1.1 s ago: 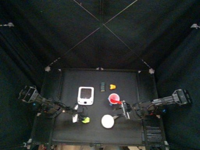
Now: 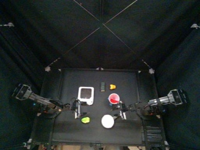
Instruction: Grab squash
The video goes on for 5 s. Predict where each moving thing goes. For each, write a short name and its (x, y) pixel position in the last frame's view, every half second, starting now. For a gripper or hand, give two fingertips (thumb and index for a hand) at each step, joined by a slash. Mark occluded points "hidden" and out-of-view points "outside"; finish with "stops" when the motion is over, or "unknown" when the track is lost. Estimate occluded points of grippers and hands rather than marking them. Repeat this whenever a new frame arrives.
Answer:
hand on the right: outside outside outside outside outside (137, 149)/(137, 145) (135, 149)/(133, 144) (133, 148)/(130, 143) (130, 148)/(128, 142) (129, 147)/(126, 141) (128, 147)/(126, 141)
robot's right gripper: (113, 116)/(111, 110) (109, 116)/(108, 110) (107, 116)/(106, 110) (108, 100)/(109, 93) (114, 83)/(118, 78) (114, 80)/(118, 75) (113, 86)/(115, 79) (113, 88)/(114, 82) (112, 89)/(113, 83) (111, 89)/(111, 83) (111, 90)/(111, 84)

